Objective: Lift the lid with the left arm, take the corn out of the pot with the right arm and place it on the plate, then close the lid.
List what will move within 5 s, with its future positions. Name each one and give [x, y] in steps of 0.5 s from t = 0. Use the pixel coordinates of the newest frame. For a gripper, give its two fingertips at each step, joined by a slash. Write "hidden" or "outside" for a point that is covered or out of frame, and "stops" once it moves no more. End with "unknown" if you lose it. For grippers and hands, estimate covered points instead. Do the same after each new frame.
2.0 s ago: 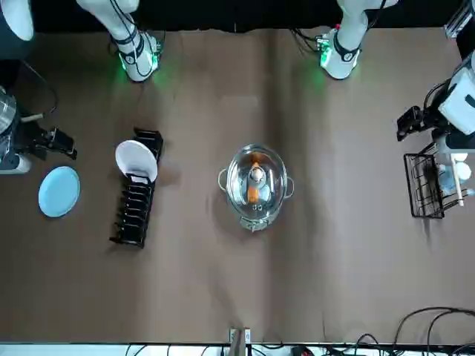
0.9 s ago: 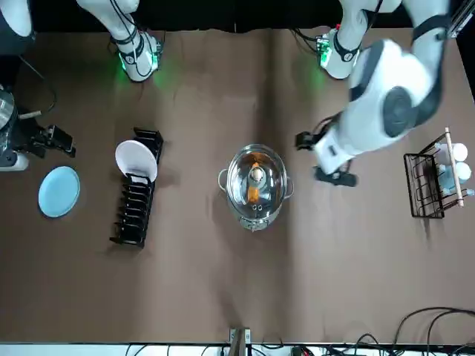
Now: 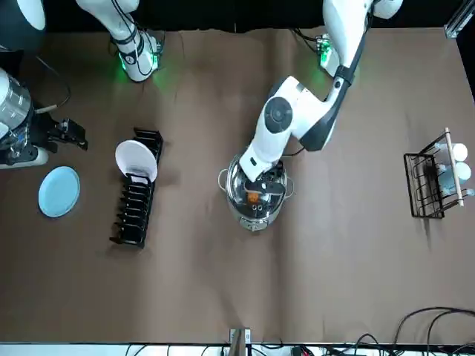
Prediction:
glass pot lid: [257, 182] [257, 182] [257, 182] [257, 182] [257, 182] [309, 183] [361, 185] [383, 183] [379, 182] stops
left gripper: [87, 151]/[88, 142] [90, 148]/[92, 141] [94, 148]/[95, 139] [94, 148]/[96, 139] [95, 148]/[96, 139] [136, 152]/[138, 140] [178, 156]/[180, 140] [233, 169]/[235, 153] [257, 180]/[260, 165] [262, 184]/[264, 169] [262, 184]/[264, 171]
right gripper: [253, 168]/[257, 182] [254, 169]/[257, 182] [255, 171]/[257, 179] [255, 171]/[257, 179] [255, 171]/[257, 179] [306, 172]/[307, 180] [356, 172]/[358, 182] [378, 170]/[379, 180] [374, 170]/[375, 179] stops

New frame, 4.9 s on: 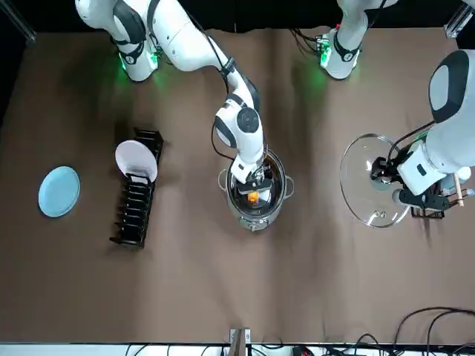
glass pot lid: [376, 181] [375, 180] [374, 180] [362, 178] [332, 178] [287, 181] [273, 183] [258, 185] [257, 184] stops
orange corn cob: [254, 182] [258, 182] [260, 180] [241, 180] [201, 191] [138, 205] [90, 198] [42, 191] [54, 194] stops
left gripper: [262, 185]/[264, 171] [264, 182]/[265, 173] [266, 180]/[267, 172] [251, 181]/[253, 172] [214, 193]/[216, 184] [150, 211]/[151, 202] [100, 203]/[101, 194] [51, 194]/[51, 185] [62, 196]/[63, 187] stops
right gripper: [371, 170]/[373, 179] [370, 170]/[372, 179] [369, 170]/[370, 179] [357, 167]/[358, 176] [326, 167]/[328, 176] [282, 170]/[284, 179] [270, 172]/[271, 180] [257, 173]/[258, 181] [255, 173]/[257, 180] stops

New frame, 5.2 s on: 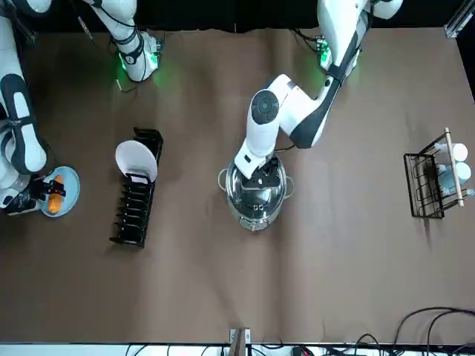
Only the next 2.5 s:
left gripper: [65, 197]/[63, 185] [53, 188]/[51, 177] [50, 168]/[49, 160] [58, 142]/[59, 134] [65, 133]/[66, 124] [67, 139]/[69, 131]
right gripper: [254, 169]/[257, 182] [270, 160]/[273, 174] [316, 140]/[320, 154] [345, 129]/[348, 142] [382, 123]/[384, 132] [383, 121]/[384, 130]

